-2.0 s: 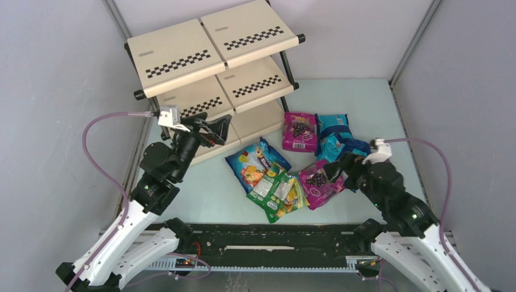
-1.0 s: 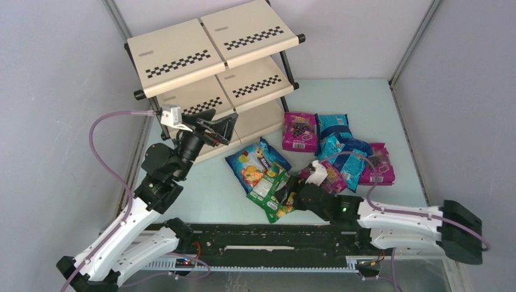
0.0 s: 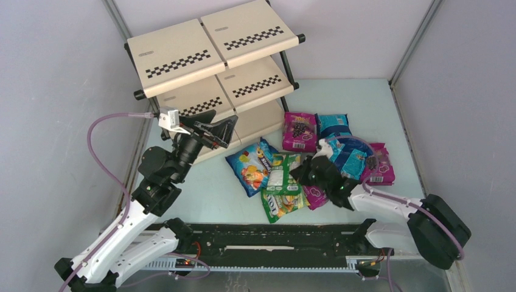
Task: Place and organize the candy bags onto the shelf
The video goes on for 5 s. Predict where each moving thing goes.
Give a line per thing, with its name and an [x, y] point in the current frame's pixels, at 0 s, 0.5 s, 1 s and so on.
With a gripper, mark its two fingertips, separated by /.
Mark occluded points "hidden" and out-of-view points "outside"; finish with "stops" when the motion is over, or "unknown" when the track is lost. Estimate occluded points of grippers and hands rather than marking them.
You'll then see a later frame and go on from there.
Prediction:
green and white candy bag: [285, 174] [288, 167] [285, 169] [286, 169] [289, 169] [289, 169] [293, 169] [287, 146] [223, 122] [194, 124] [182, 114]
robot's left gripper: [215, 110]/[235, 115] [214, 110]/[234, 115] [213, 110]/[232, 115] [208, 111]/[228, 117] [207, 111]/[226, 117] [205, 111]/[224, 117] [201, 112]/[220, 118] [186, 112]/[206, 117] [168, 114]/[188, 118] [147, 120]/[169, 123] [141, 123]/[162, 126]
robot's right gripper: [292, 172]/[292, 172] [287, 163]/[300, 167] [288, 168]/[300, 178] [286, 173]/[297, 184] [277, 177]/[285, 187] [285, 171]/[289, 179] [293, 170]/[293, 170] [292, 153]/[292, 153] [233, 126]/[233, 126] [196, 126]/[196, 126] [187, 114]/[187, 114]

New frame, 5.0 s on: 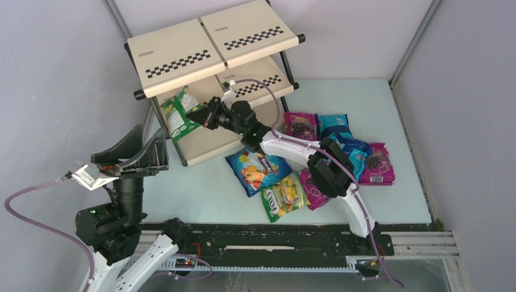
robot's left gripper: [142, 123]/[163, 126] [140, 124]/[160, 128] [139, 125]/[160, 128] [139, 125]/[160, 128] [144, 122]/[165, 125] [144, 122]/[165, 125] [144, 122]/[166, 125] [152, 118]/[175, 120] [168, 114]/[191, 116] stops
robot's right gripper: [187, 115]/[187, 115] [184, 108]/[184, 108] [182, 105]/[186, 107] [195, 109]/[207, 115] [204, 119]/[210, 121] [201, 117]/[202, 117] [198, 115]/[204, 117] [251, 166]/[266, 162] [278, 212]/[295, 211] [282, 203]/[298, 211] [290, 195]/[298, 200]

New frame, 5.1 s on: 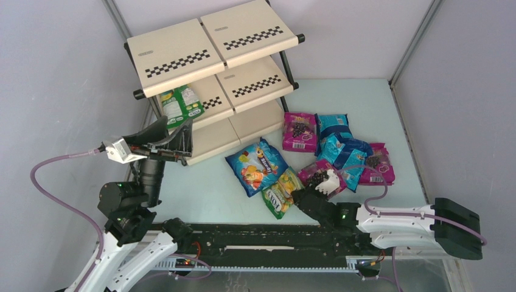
green and yellow Fox's candy bag: [284, 193] [289, 182] [284, 176] [283, 164] [285, 164] [285, 164] [284, 162] [282, 155] [245, 123] [223, 99] [222, 94]
robot's left gripper: [168, 115]/[191, 117] [168, 115]/[192, 118] [168, 116]/[191, 118] [166, 117]/[188, 120] [166, 117]/[189, 120] [166, 117]/[188, 120] [166, 117]/[189, 120] [167, 117]/[189, 120] [163, 118]/[185, 122] [160, 120]/[181, 125] [161, 122]/[182, 127]
robot's right gripper: [294, 192]/[296, 193] [302, 176]/[302, 176] [289, 166]/[289, 166] [286, 148]/[301, 148] [296, 159]/[312, 164] [293, 161]/[305, 165] [292, 164]/[294, 164] [290, 156]/[290, 156] [253, 123]/[253, 123] [231, 98]/[231, 98] [233, 94]/[243, 97]

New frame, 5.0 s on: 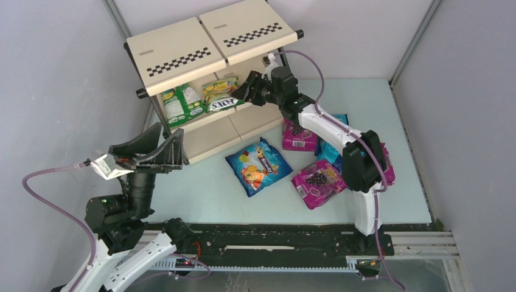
purple grape candy bag: [319, 184] [319, 184] [319, 184] [319, 184] [319, 184] [319, 184] [319, 184] [318, 184] [312, 187] [295, 194] [290, 198]
robot's left gripper: [161, 121]/[182, 127] [161, 122]/[182, 127] [161, 121]/[182, 127] [161, 121]/[182, 127] [161, 121]/[182, 127] [161, 122]/[182, 127] [175, 117]/[198, 122] [183, 116]/[206, 121] [179, 117]/[202, 122] stops
robot's right gripper: [232, 95]/[241, 97] [240, 105]/[250, 110] [236, 104]/[239, 107] [233, 97]/[233, 97] [232, 95]/[232, 95] [245, 107]/[259, 111] [288, 192]/[306, 189] [324, 166]/[343, 173] [321, 176]/[334, 183] [297, 197]/[310, 204] [305, 187]/[316, 199]

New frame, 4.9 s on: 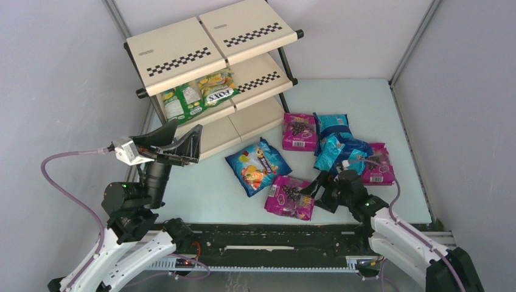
purple grape candy bag: [290, 198] [290, 198] [290, 198] [290, 198] [287, 201] [281, 206] [281, 206] [281, 197] [278, 186] [237, 144] [214, 141]
robot's right gripper: [301, 193]/[314, 202] [301, 189]/[309, 199] [296, 187]/[304, 197] [300, 177]/[309, 187] [293, 190]/[299, 196] [290, 197]/[294, 204] [290, 201]/[291, 202] [293, 197]/[293, 198] [287, 181]/[288, 182] [246, 139]/[247, 140] [223, 130]/[224, 131]

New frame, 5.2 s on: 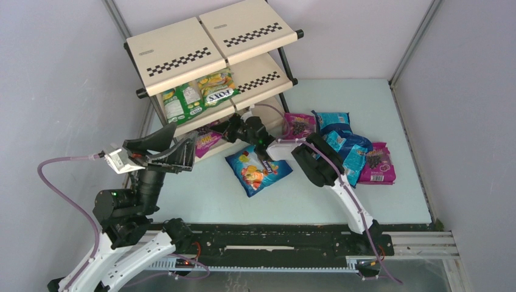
robot's right gripper: [209, 128]/[210, 130] [203, 132]/[204, 133] [200, 131]/[201, 132] [203, 132]/[213, 140] [221, 143]/[231, 148] [234, 148]/[245, 152] [274, 138]/[291, 144] [300, 147]/[312, 162] [302, 139]/[308, 155] [302, 135]/[308, 151] [308, 134]/[313, 151]

